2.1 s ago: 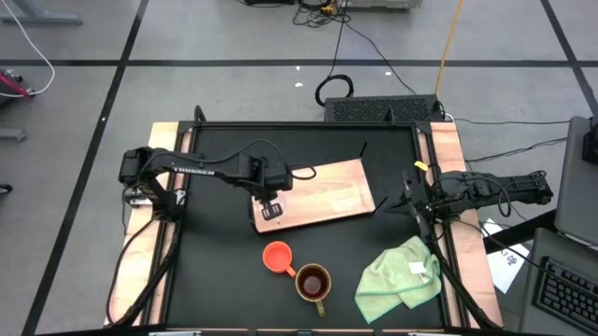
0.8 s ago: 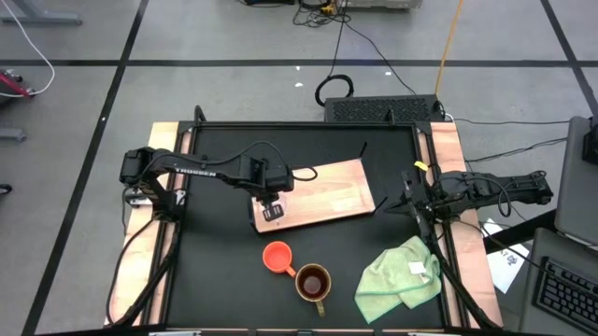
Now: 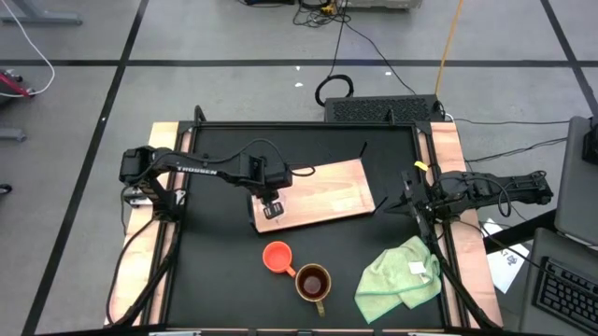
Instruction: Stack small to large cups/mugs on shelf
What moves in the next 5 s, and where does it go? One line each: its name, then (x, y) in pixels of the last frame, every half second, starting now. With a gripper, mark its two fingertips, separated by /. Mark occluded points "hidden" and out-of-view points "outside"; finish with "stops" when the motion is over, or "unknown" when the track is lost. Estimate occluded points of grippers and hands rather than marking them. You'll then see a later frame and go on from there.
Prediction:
left gripper: (270, 197)/(269, 193) (269, 200)/(268, 196) (270, 202)/(268, 197) (271, 205)/(267, 195) (272, 204)/(268, 189) (272, 198)/(268, 183) (270, 195)/(267, 181) (256, 190)/(253, 181) (247, 204)/(245, 197) (246, 212)/(246, 207) (236, 223)/(237, 220)

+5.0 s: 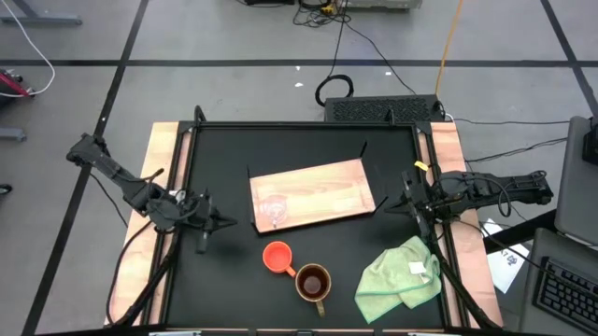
left gripper: (236, 223)/(237, 220) (240, 231)/(240, 228) (256, 244)/(257, 239) (270, 252)/(271, 246) (273, 264)/(273, 255) (270, 268)/(270, 258) (265, 263)/(270, 247) (272, 259)/(278, 248) (278, 258)/(280, 239) stops

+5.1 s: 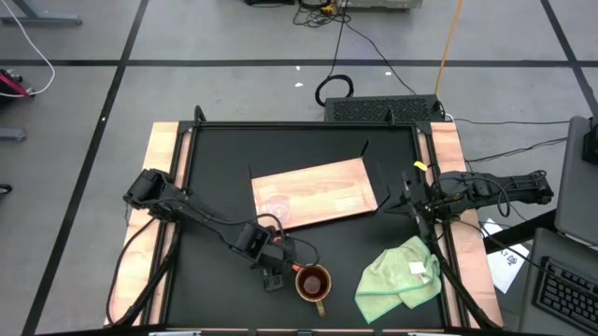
orange cup: (280, 253) (276, 251) (277, 254) (281, 248) (300, 207) (306, 184) (310, 186) (312, 189) (311, 189) (311, 192) (310, 195)
left gripper: (278, 261)/(279, 240) (278, 263)/(280, 242) (278, 266)/(281, 246) (280, 259)/(285, 241) (296, 217)/(303, 198) (298, 191)/(306, 174) (301, 194)/(312, 176) (304, 197)/(317, 178) (304, 198)/(317, 179) (303, 201)/(316, 182) (303, 204)/(315, 185)

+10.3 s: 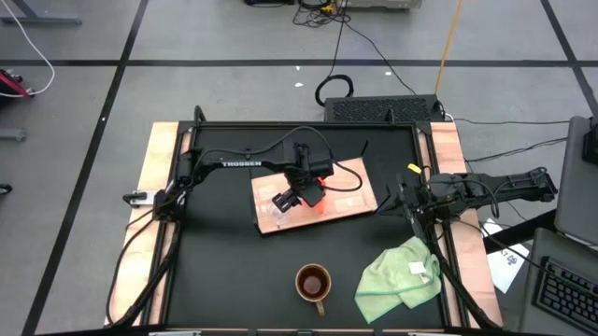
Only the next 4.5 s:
left gripper: (309, 206)/(320, 183) (309, 204)/(320, 181) (312, 201)/(324, 180) (299, 197)/(310, 179) (268, 191)/(272, 181) (248, 198)/(249, 194) (245, 205)/(246, 201) (245, 210)/(246, 206) (245, 215)/(246, 211) (245, 216)/(246, 212)
right gripper: (378, 214)/(378, 211) (378, 214)/(378, 211) (378, 214)/(378, 211) (378, 214)/(378, 211) (378, 214)/(378, 211) (378, 214)/(378, 211) (377, 213)/(377, 211) (376, 213)/(376, 210) (374, 213)/(374, 210) (359, 216)/(359, 213)

